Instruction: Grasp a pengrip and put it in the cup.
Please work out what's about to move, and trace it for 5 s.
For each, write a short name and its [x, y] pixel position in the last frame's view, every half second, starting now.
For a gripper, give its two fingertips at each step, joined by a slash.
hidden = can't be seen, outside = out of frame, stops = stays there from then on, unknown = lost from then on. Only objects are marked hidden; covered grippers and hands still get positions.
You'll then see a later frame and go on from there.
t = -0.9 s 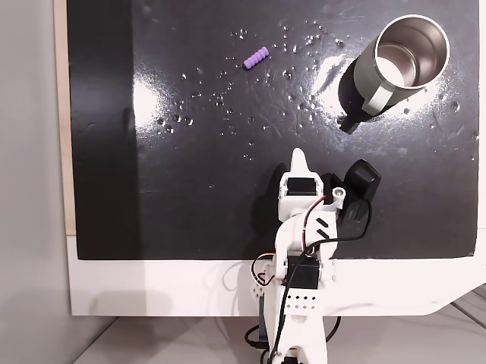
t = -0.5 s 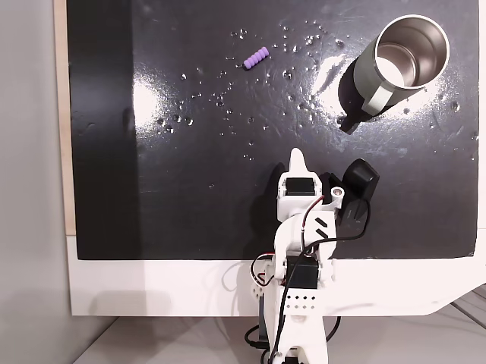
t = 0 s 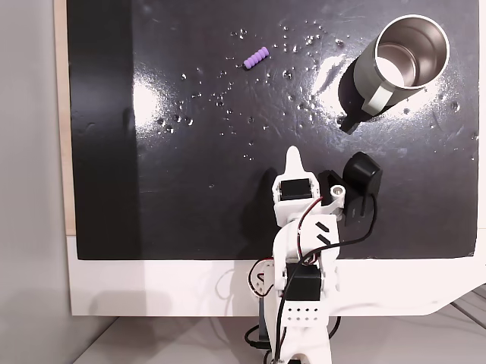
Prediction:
purple ribbed pen grip: [256, 58] [256, 58] [256, 58] [256, 58] hidden hidden hidden hidden hidden hidden [406, 61]
gripper: [297, 154]/[297, 154] [297, 101]/[297, 101] [295, 68]/[295, 68] [278, 60]/[278, 60] [259, 56]/[256, 45] [258, 64]/[254, 50] [259, 67]/[258, 66] [263, 52]/[263, 52] [332, 43]/[332, 43] [413, 70]/[413, 70] [408, 69]/[408, 69]

